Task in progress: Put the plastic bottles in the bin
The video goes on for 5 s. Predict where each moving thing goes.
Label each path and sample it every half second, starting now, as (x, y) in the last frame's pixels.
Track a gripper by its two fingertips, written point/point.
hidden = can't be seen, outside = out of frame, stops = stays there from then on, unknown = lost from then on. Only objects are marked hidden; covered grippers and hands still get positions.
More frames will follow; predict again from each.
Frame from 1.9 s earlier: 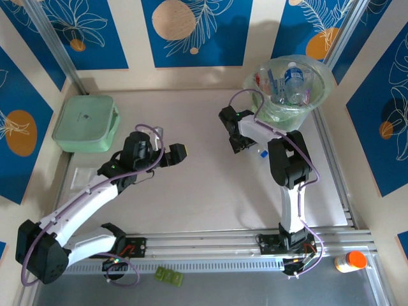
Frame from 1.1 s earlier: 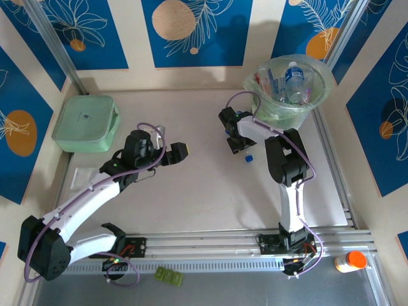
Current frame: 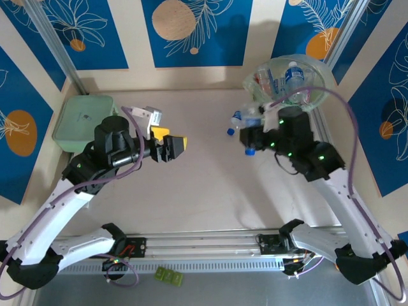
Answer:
large blue-capped plastic bottle: (252, 128) (283, 68) (283, 76) (282, 80) (282, 82) (282, 82) (281, 82) hidden hidden hidden (282, 83)
robot's left gripper: (170, 132)/(186, 139) (174, 133)/(191, 140) (181, 134)/(198, 140) (182, 133)/(198, 139) (182, 133)/(199, 139) (182, 133)/(198, 139) (181, 134)/(198, 139) (173, 142)/(189, 144) (159, 156)/(174, 150) (161, 147)/(178, 144) (167, 148)/(184, 146)
robot's right gripper: (242, 131)/(254, 129) (274, 72)/(286, 76) (284, 77)/(298, 78) (276, 83)/(294, 82) (278, 79)/(297, 80) (280, 80)/(292, 81) (280, 79)/(292, 80) (257, 105)/(273, 104) (227, 137)/(244, 134) (214, 118)/(235, 117) (227, 119)/(247, 120)

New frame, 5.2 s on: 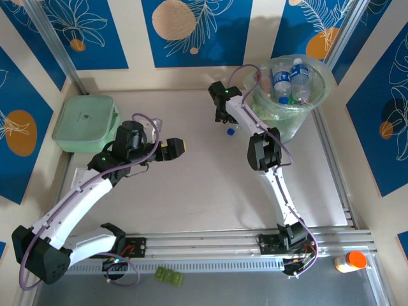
small blue-capped plastic bottle: (237, 122) (232, 120) (232, 121) (230, 137) (227, 152) (225, 168) (255, 137) (286, 106) (307, 84) (311, 81) (310, 83)
robot's left gripper: (167, 148)/(184, 146) (168, 148)/(185, 146) (169, 148)/(185, 146) (170, 148)/(186, 146) (170, 147)/(185, 145) (169, 146)/(185, 146) (169, 143)/(184, 142) (197, 141)/(212, 149) stops
robot's right gripper: (227, 119)/(246, 121) (227, 120)/(240, 122) (227, 125)/(237, 125) (221, 154)/(233, 151) (220, 172)/(237, 167) (217, 161)/(230, 158) (219, 153)/(231, 151) (272, 94)/(285, 98) (320, 56)/(334, 63) (317, 63)/(332, 66) (316, 67)/(331, 70)

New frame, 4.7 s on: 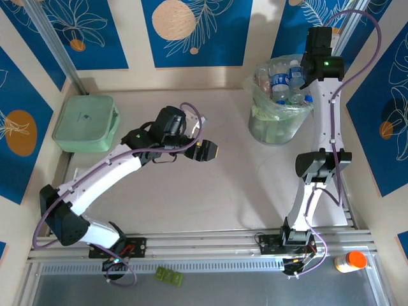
robot's left gripper: (199, 144)/(215, 150) (198, 142)/(215, 148) (198, 142)/(215, 148) (198, 141)/(214, 147) (197, 139)/(213, 146) (196, 139)/(213, 146) (190, 134)/(209, 142) (148, 125)/(173, 135) (127, 138)/(151, 144) (120, 149)/(142, 152) (123, 144)/(145, 146)
robot's right gripper: (316, 65)/(330, 68) (311, 70)/(328, 74) (308, 70)/(328, 78) (306, 67)/(327, 75) (320, 79)/(328, 84) (314, 79)/(321, 83) (301, 67)/(318, 73) (238, 140)/(260, 125) (244, 143)/(266, 135) (267, 144)/(289, 146) (259, 139)/(280, 138)

